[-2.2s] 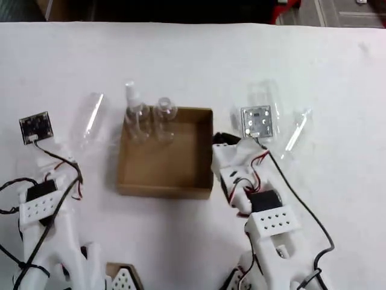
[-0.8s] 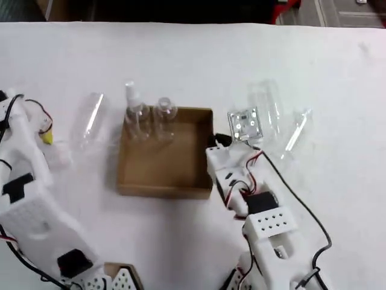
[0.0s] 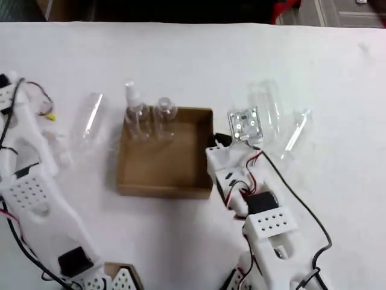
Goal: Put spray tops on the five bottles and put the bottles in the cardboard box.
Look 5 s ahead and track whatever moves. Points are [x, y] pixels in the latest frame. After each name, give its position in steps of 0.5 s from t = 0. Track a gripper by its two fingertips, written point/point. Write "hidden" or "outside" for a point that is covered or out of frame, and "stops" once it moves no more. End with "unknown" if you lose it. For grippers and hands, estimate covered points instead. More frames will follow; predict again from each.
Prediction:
white spray top: [66, 140] [65, 138] [57, 131] [25, 66] [36, 28] [106, 27] [150, 25] [138, 44] [151, 40] [162, 42] [169, 53]
left gripper: [35, 132]/[54, 120] [46, 140]/[62, 123] [39, 127]/[49, 117] [14, 63]/[24, 61] [30, 22]/[47, 21] [101, 16]/[121, 18] [147, 11]/[166, 16] [133, 24]/[152, 29] [148, 22]/[166, 27] [159, 26]/[175, 30] [167, 39]/[180, 43]
right gripper: [210, 136]/[216, 134] [210, 136]/[216, 134] [210, 136]/[216, 134] [210, 136]/[216, 134] [210, 136]/[216, 134] [221, 127]/[226, 126] [226, 121]/[231, 121] [223, 122]/[228, 122] stops

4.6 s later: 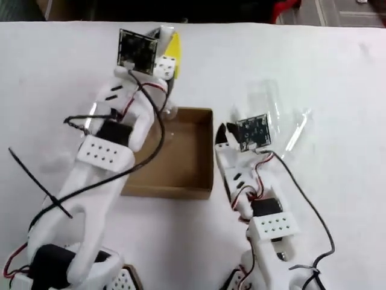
white spray top: [163, 43] [171, 56] [173, 70] [172, 83] hidden hidden [168, 104] stops
left gripper: [161, 27]/[176, 31] [168, 42]/[182, 45] [172, 56]/[184, 59] [171, 69]/[184, 73] [164, 69]/[186, 74] [139, 53]/[163, 57] [50, 73]/[80, 76] [26, 109]/[57, 111] [43, 135]/[74, 139] [58, 139]/[87, 146] [67, 140]/[88, 146]

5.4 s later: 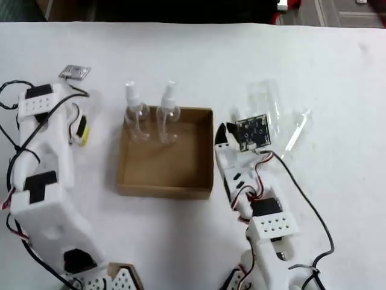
clear plastic bottle: [82, 120] [85, 113] [83, 131] [79, 156] [91, 166] [128, 157] [162, 161] [178, 160] [180, 149] [182, 147] [198, 156]
left gripper: [71, 140]/[83, 145] [58, 142]/[68, 150] [49, 158]/[59, 167] [41, 177]/[51, 187] [51, 186]/[63, 197] [91, 178]/[105, 190] [128, 173]/[139, 186] [147, 169]/[157, 184] [147, 166]/[160, 180] [151, 165]/[164, 178] [166, 172]/[177, 187]
right gripper: [223, 123]/[228, 123] [223, 123]/[228, 123] [225, 124]/[234, 122] [228, 125]/[241, 122] [231, 126]/[247, 121] [238, 125]/[255, 119] [236, 132]/[249, 126] [204, 154]/[209, 149] [197, 168]/[202, 162] [204, 180]/[214, 164] [202, 180]/[221, 144]

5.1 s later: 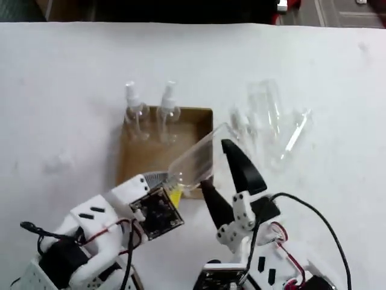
clear plastic bottle: [201, 158] [204, 161] [206, 163] [219, 161] [246, 152] [253, 146] [247, 147] [247, 149] [240, 155] [242, 161] [245, 167]
left gripper: [169, 174]/[180, 189] [171, 175]/[183, 190] [173, 177]/[187, 197] [163, 180]/[185, 210] [138, 179]/[165, 215] [65, 163]/[109, 169] [39, 161]/[78, 155] [35, 164]/[66, 157] [33, 167]/[62, 158] stops
right gripper: [202, 181]/[223, 140] [206, 180]/[207, 143] [195, 174]/[193, 145] [201, 166]/[207, 145] [228, 152]/[241, 132] [235, 139]/[263, 129] [230, 137]/[257, 134] [233, 134]/[253, 138] [225, 147]/[250, 144] [228, 154]/[252, 149] [237, 162]/[259, 158]

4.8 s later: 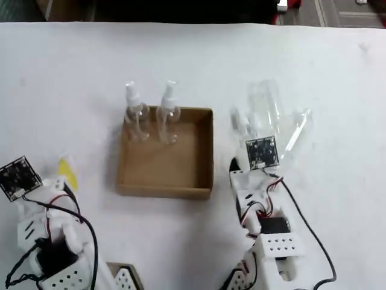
white spray top: [168, 104] [168, 104] [168, 104] [168, 104] [168, 104] [166, 103] [159, 104] [153, 106] stops
clear plastic bottle: [245, 164] [246, 172] [234, 171] [228, 171] [229, 171] [228, 170] [224, 170] [221, 170] [221, 172] [221, 163] [225, 151]
clear plastic bottle: [168, 121] [168, 121] [168, 121] [168, 121] [168, 121] [166, 121] [160, 122] [154, 123] stops
clear bottle with spray top: [137, 114] [137, 114] [137, 114] [137, 114] [137, 114] [135, 113] [128, 115] [122, 117] stops
cardboard box: [166, 152] [166, 152] [166, 152] [166, 152] [166, 152] [165, 152] [159, 153] [154, 154] stops
right gripper: [235, 157]/[256, 153] [241, 170]/[264, 164] [245, 156]/[268, 152] [240, 136]/[263, 132] [224, 133]/[247, 129] [216, 139]/[238, 135] [213, 143]/[233, 139] [211, 145]/[227, 141] [212, 146]/[223, 144] [215, 140]/[225, 137] [216, 127]/[227, 124]

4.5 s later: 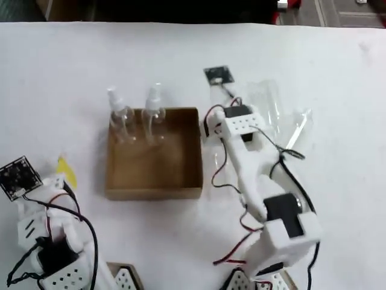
clear plastic bottle: [221, 163] [225, 151] [229, 139] [222, 125] [191, 115] [184, 117] [184, 120] stops
right gripper: [215, 140]/[225, 137] [216, 127]/[227, 124] [216, 114]/[228, 111] [206, 96]/[219, 93] [175, 87]/[186, 83] [172, 95]/[183, 91] [174, 98]/[185, 94] [174, 99]/[185, 96] [174, 101]/[185, 98] [174, 101]/[184, 98] [176, 101]/[188, 96]

